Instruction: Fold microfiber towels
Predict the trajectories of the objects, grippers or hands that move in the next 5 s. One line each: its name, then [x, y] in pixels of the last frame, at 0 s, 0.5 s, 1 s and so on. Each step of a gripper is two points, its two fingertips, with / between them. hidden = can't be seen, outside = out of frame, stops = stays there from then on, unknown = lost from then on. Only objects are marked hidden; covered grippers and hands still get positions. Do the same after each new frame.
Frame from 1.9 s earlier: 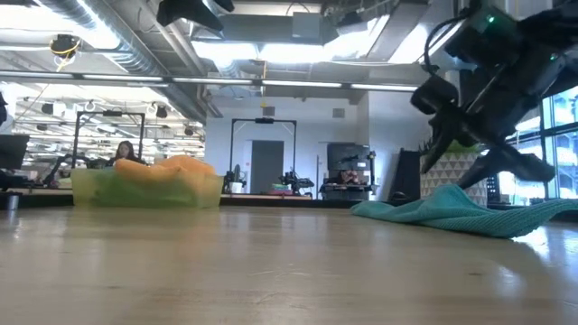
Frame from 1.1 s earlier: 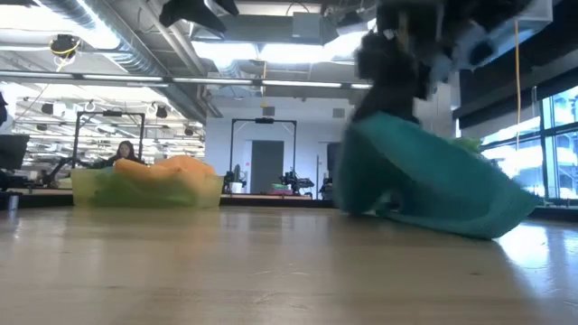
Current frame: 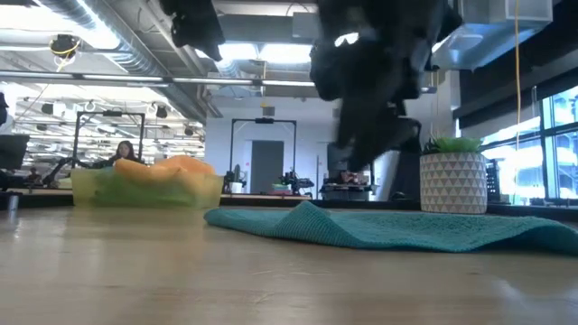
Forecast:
teal microfiber towel: [393, 230] [393, 230] [393, 230] [393, 230] [394, 230] [396, 230] [397, 229] [397, 229] [403, 235] stops
robot's left gripper: [220, 58]/[222, 43] [216, 54]/[215, 39] [233, 38]/[226, 22] [290, 103]/[258, 99] [299, 192]/[275, 188] [302, 207]/[284, 204] [299, 230]/[283, 226] [300, 229]/[288, 222] [299, 213]/[292, 209] [319, 187]/[318, 187] [325, 188]/[301, 194]
robot's right gripper: [340, 154]/[351, 175] [307, 162]/[330, 184] [494, 120]/[494, 148] outside outside outside outside/[576, 236] [559, 233]/[534, 223] outside outside outside

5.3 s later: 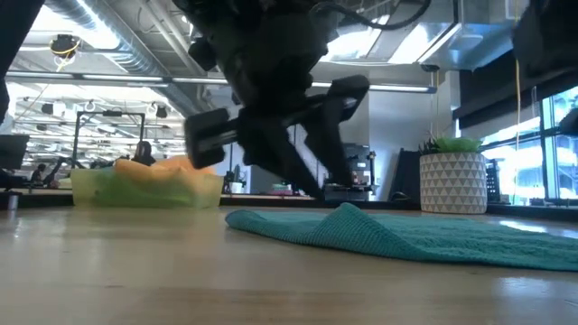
teal microfiber towel: [412, 237] [412, 237] [412, 237] [411, 237] [411, 239] [410, 238] [413, 231] [423, 224] [431, 216] [439, 209] [427, 200]
robot's left gripper: [343, 187]/[318, 198] [349, 204]/[323, 216] [346, 216]/[328, 226] [344, 217]/[326, 227] [338, 219]/[321, 228] [327, 194]/[311, 201] [329, 171]/[305, 177] [328, 199]/[298, 206] [365, 195]/[341, 208] [346, 227]/[319, 240] [295, 232]/[273, 242]

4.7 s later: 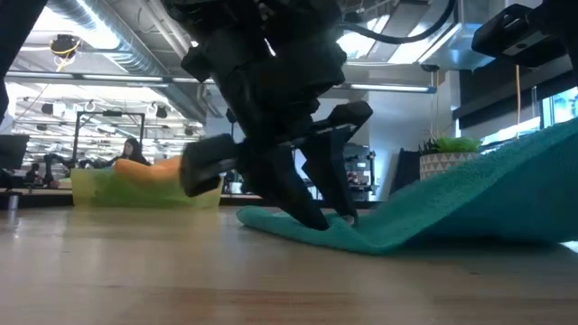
teal microfiber towel: [443, 206] [417, 196] [406, 198] [390, 199] [390, 199] [365, 173] [334, 140] [334, 177] [332, 207] [325, 212] [325, 218]
robot's left gripper: [345, 225]/[321, 238] [260, 225]/[237, 232] [235, 180]/[216, 184] [170, 185]/[143, 183] [172, 184]/[145, 182] [159, 182]/[154, 181] [96, 90]/[96, 90] [135, 151]/[135, 151] [183, 174]/[183, 174] [197, 175]/[197, 175] [210, 174]/[208, 174]
robot's right gripper: outside [567, 149]/[566, 149] [540, 150]/[539, 150] [534, 150]/[534, 150] [533, 150]/[532, 150] [534, 150]/[533, 150] [541, 52]/[541, 52] [447, 113]/[447, 113] [443, 177]/[443, 177] [436, 196]/[436, 196] [425, 200]/[423, 198]

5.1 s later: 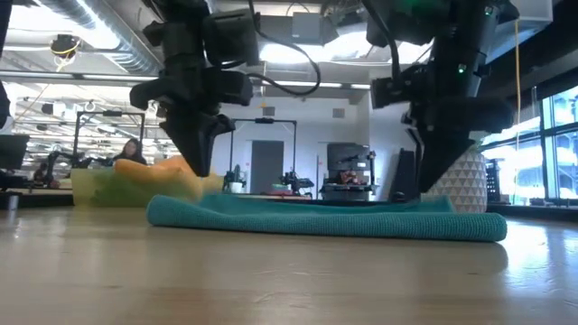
robot's left gripper: [205, 175]/[202, 175] [174, 183]/[169, 181] [179, 121]/[167, 116] [133, 206]/[121, 202] [174, 149]/[168, 144] [214, 180]/[212, 177] [180, 221]/[179, 218] [212, 150]/[212, 147] [225, 201]/[224, 201] [202, 219]/[201, 219] [199, 217]/[199, 217]
robot's right gripper: [420, 194]/[418, 192] [431, 179]/[428, 176] [335, 96]/[342, 109] [368, 189]/[384, 199] [392, 230]/[403, 232] [396, 241]/[400, 239] [386, 220]/[390, 217] [337, 123]/[342, 131] [234, 123]/[244, 131] [187, 196]/[202, 196] [193, 211]/[213, 209]

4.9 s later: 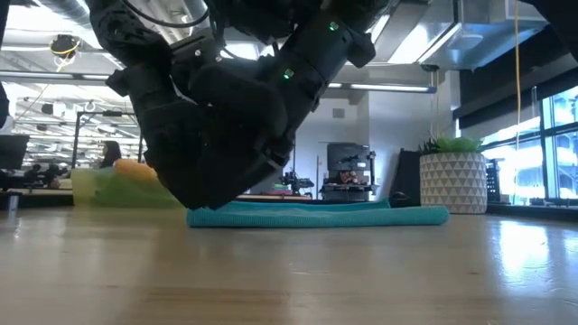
teal microfiber towel: [316, 215] [314, 215] [303, 218] [237, 196] [242, 200] [237, 183] [237, 181] [238, 179] [239, 179] [239, 180] [249, 177]
robot's left gripper: [201, 217]/[200, 217] [199, 217]/[199, 217] [173, 212]/[172, 211] [126, 107]/[126, 106] [63, 58]/[17, 31] [63, 126]/outside [121, 180]/[65, 184] [144, 177]/[105, 184] [135, 211]/[99, 225] [151, 202]/[129, 212] [121, 216]/[115, 217]
robot's right gripper: [193, 208]/[212, 207] [196, 234]/[212, 230] [203, 234]/[205, 234] [178, 166]/[179, 167] [205, 167]/[206, 167] [204, 133]/[205, 134] [206, 128]/[206, 129] [209, 121]/[209, 122] [213, 125]/[214, 125] [213, 124]/[214, 125] [219, 130]/[220, 131]

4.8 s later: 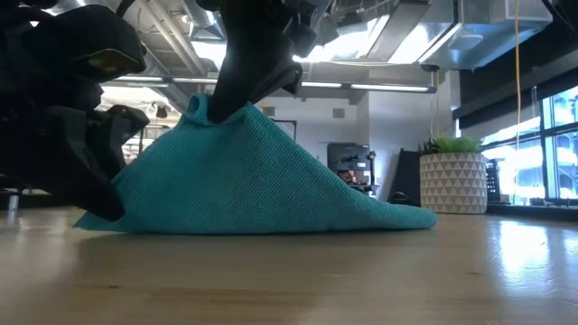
teal microfiber towel: [239, 181] [264, 170] [288, 160] [316, 152] [350, 146] [368, 177] [373, 197] [368, 202] [348, 204] [327, 206] [322, 209]
robot's left gripper: [134, 211]/[121, 215] [121, 200]/[120, 200] [160, 149]/[160, 149] [216, 99]/[216, 99] [255, 88]/[255, 88] [301, 117]/[301, 117] [308, 148]/[308, 148] [308, 174]/[308, 174] [300, 181]/[300, 181] [291, 185]/[291, 186] [285, 185]/[286, 185]
robot's right gripper: [215, 126]/[216, 127] [224, 131]/[226, 132] [276, 107]/[277, 108] [344, 86]/[344, 86] [393, 74]/[393, 75] [419, 136]/[420, 137] [419, 178]/[420, 178] [414, 195]/[416, 195] [406, 193]/[414, 196] [405, 191]/[420, 198] [384, 174]/[406, 189]

